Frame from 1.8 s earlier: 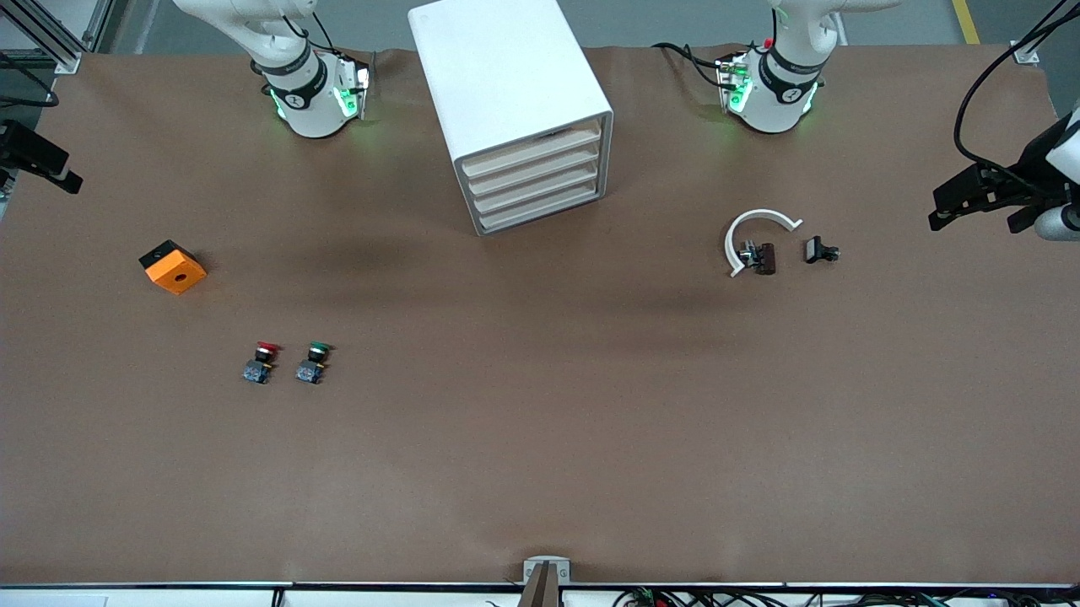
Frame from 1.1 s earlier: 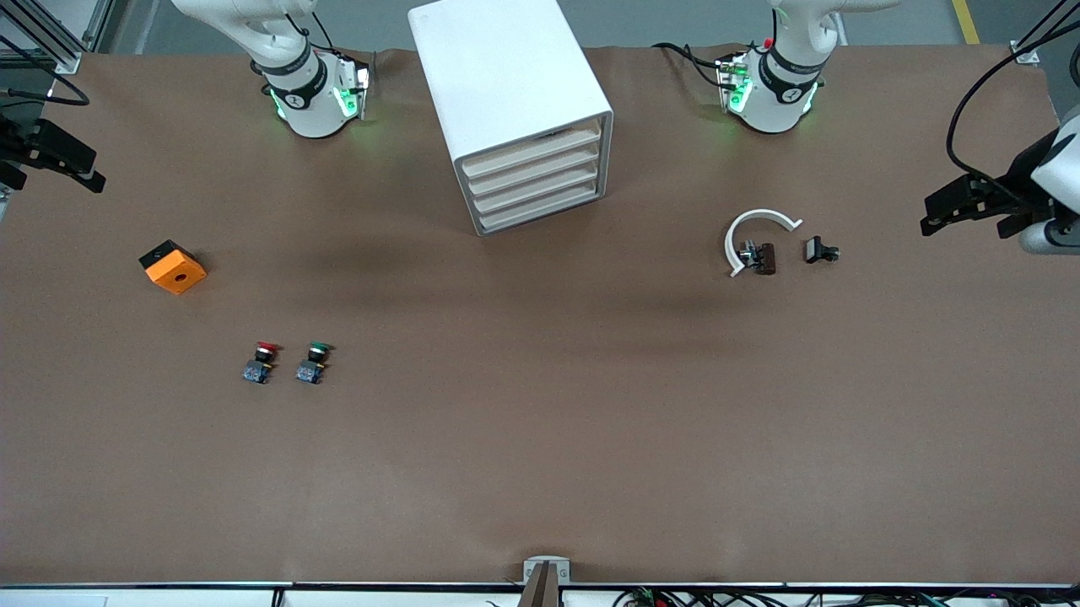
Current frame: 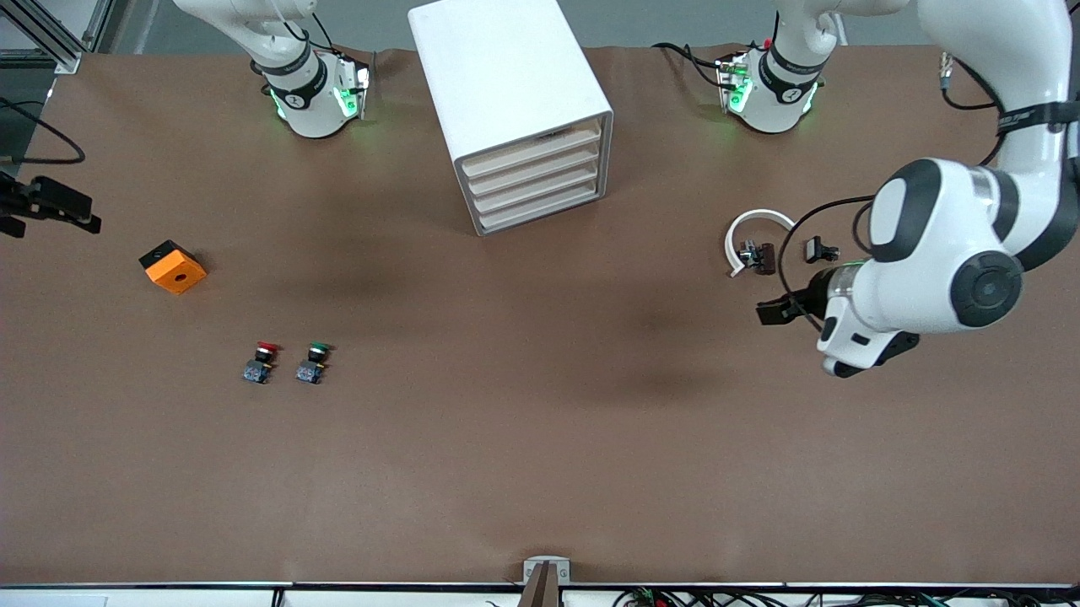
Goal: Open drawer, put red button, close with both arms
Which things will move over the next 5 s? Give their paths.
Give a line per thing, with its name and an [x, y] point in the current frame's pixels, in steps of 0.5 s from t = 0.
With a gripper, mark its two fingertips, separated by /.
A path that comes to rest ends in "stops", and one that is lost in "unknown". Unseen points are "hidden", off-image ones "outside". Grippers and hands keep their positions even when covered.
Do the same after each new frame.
robot's left gripper: [760, 309]/[808, 287] [717, 300]/[752, 261] [667, 260]/[694, 219] [635, 248]/[651, 207] [606, 235]/[617, 194] [584, 224]/[598, 186] [572, 218]/[585, 183] [572, 198]/[580, 168] [578, 175]/[583, 155] [577, 161]/[579, 145] [573, 148]/[574, 145]
robot's right gripper: [27, 232]/[97, 229] [24, 270]/[88, 270] [65, 290]/[119, 301] [145, 331]/[194, 339] [189, 347]/[231, 360] [220, 357]/[261, 371] [228, 360]/[267, 373] [230, 359]/[269, 372] [238, 363]/[268, 374] [247, 370]/[263, 377] [235, 372]/[251, 380]

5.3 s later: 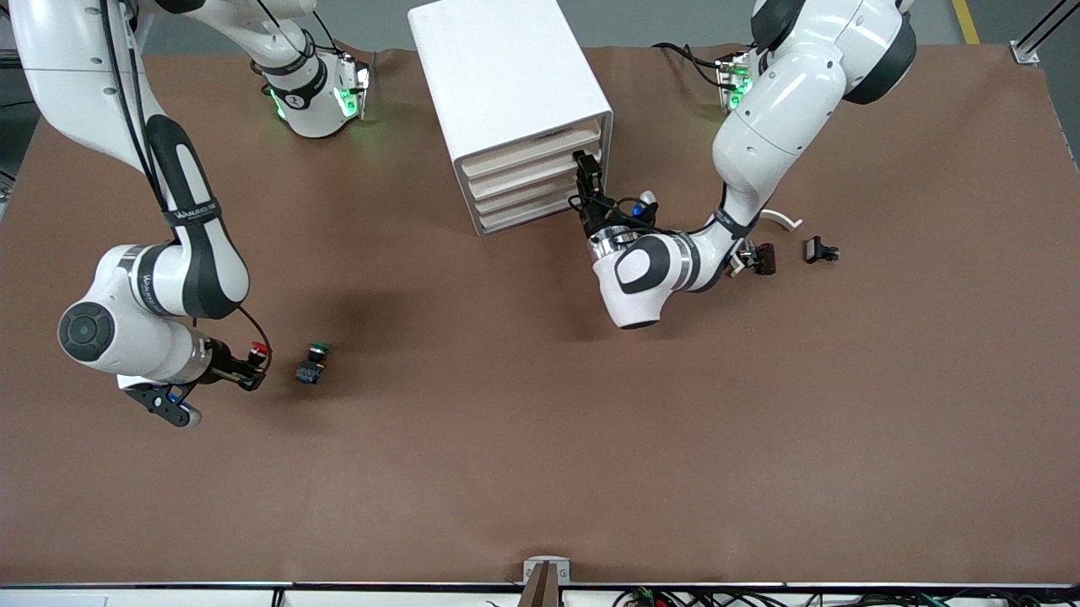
red push button: [253, 363] [253, 337] [296, 291] [360, 226] [452, 159] [517, 134] [563, 158] [578, 179] [584, 193] stops
white drawer: [521, 128] [533, 155] [542, 171] [547, 185] stops
robot's left gripper: [576, 152]/[576, 149] [589, 174]/[590, 171] [602, 190]/[602, 188] [612, 204]/[613, 201] [628, 215]/[633, 196] [630, 217]/[642, 189] [641, 219]/[663, 188] [683, 241]/[718, 206] [749, 272]/[797, 246] [795, 291]/[844, 279] [829, 292]/[881, 286]
robot's right gripper: [240, 367]/[256, 377] [237, 339]/[254, 351] [285, 294]/[302, 312] [340, 225]/[355, 246] [436, 159]/[448, 182] [498, 135]/[507, 157] [548, 159]/[554, 179] [561, 175]/[565, 195] [568, 187]/[573, 206] stops

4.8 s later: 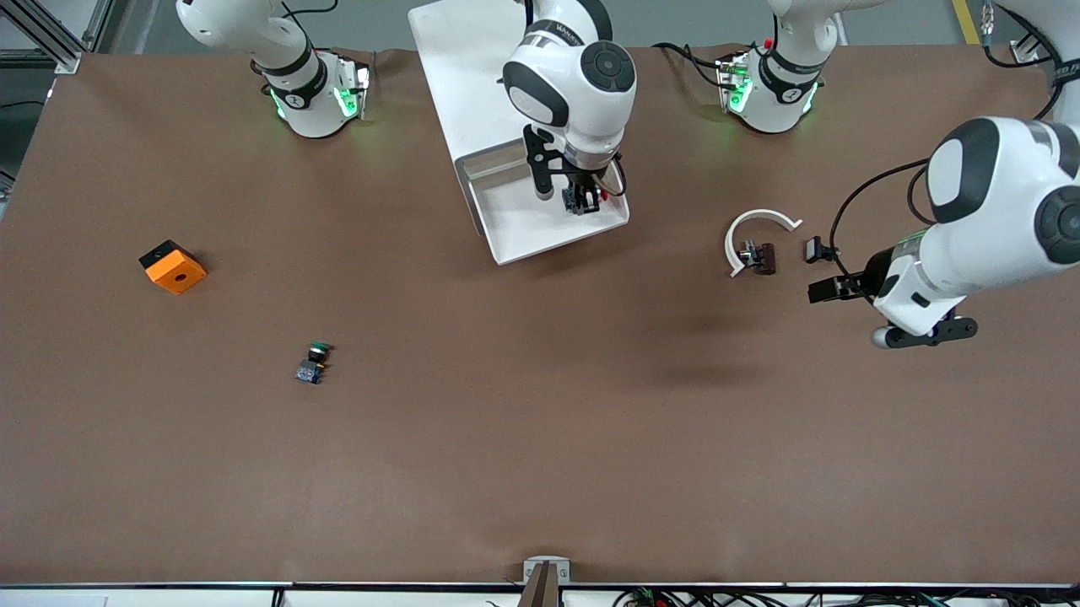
robot's left gripper: [812, 297]/[862, 290] [866, 284]/[923, 283] [914, 269]/[979, 270] [936, 257]/[1004, 258] [917, 258]/[985, 261] [824, 296]/[884, 292] [699, 313]/[751, 304] [630, 308]/[679, 295] [583, 284]/[630, 272] [548, 257]/[595, 248] [538, 254]/[584, 246]
robot's right gripper: [572, 192]/[576, 211] [572, 193]/[577, 212] [568, 189]/[578, 226] [532, 196]/[553, 240] [435, 218]/[471, 260] [313, 256]/[363, 288] [153, 275]/[216, 285] [55, 275]/[122, 274] [36, 278]/[107, 276] [24, 283]/[96, 281] [14, 227]/[87, 226]

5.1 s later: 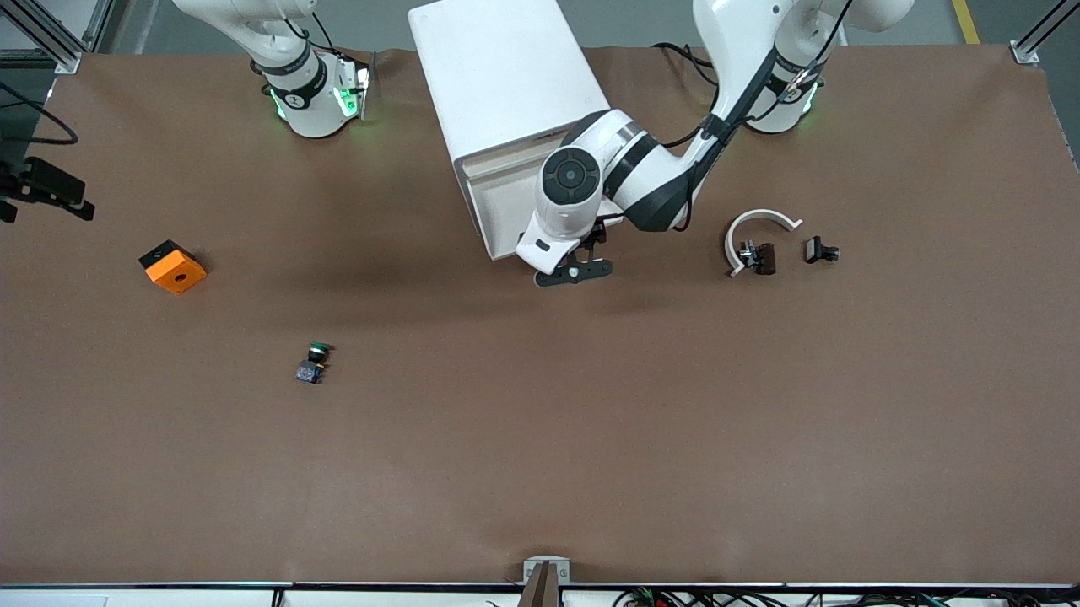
white drawer: [540, 185] [532, 162] [525, 142] [523, 135] stops
robot's left gripper: [536, 253]/[582, 245] [518, 233]/[563, 224] [504, 219]/[548, 210] [496, 211]/[538, 201] [489, 202]/[531, 191] [488, 201]/[530, 189] [520, 240]/[566, 225] [651, 252]/[706, 242] [871, 246]/[933, 243] [967, 246]/[1041, 247] [965, 240]/[1044, 247]
robot's right gripper: [17, 215]/[90, 213] [5, 179]/[80, 177] [12, 178]/[85, 179] [19, 179]/[89, 179] [19, 178]/[89, 179] [21, 178]/[91, 178] [24, 176]/[94, 176] [19, 174]/[90, 174] stops

